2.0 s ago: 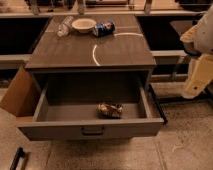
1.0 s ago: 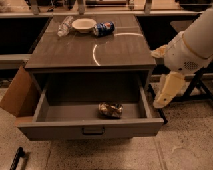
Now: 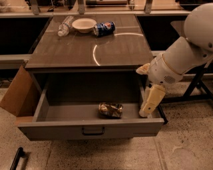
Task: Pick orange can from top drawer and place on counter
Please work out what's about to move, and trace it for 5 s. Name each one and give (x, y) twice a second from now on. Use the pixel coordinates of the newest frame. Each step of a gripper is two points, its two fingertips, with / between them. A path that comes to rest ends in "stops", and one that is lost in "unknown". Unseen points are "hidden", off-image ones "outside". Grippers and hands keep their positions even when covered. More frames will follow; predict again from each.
robot gripper: (142, 114)/(136, 71) (138, 116)/(134, 76) (134, 118)/(132, 82) (130, 117)/(129, 84) (127, 114)/(127, 83) (124, 113)/(125, 83) (119, 113)/(121, 84) (113, 117)/(116, 87) (111, 119)/(114, 89) (109, 117)/(111, 96) (107, 113)/(108, 103)

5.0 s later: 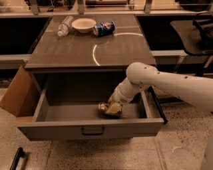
orange can: (110, 110) (115, 105) (119, 101) (123, 96) (124, 91) (129, 77) (131, 68) (129, 63) (125, 55) (122, 49) (120, 47)
robot gripper: (107, 113)/(108, 103) (112, 107)/(112, 98) (117, 101)/(117, 93) (120, 96)/(120, 88) (121, 92)/(121, 83) (126, 78)/(126, 68) (128, 68)/(128, 59) (126, 63)/(127, 54) (123, 54)/(124, 46) (120, 48)/(122, 40) (118, 45)/(120, 38)

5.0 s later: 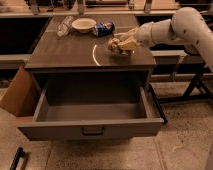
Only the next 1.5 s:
robot gripper: (118, 45)/(120, 38) (117, 43)/(122, 34) (119, 48)/(129, 26) (121, 52)/(136, 21)

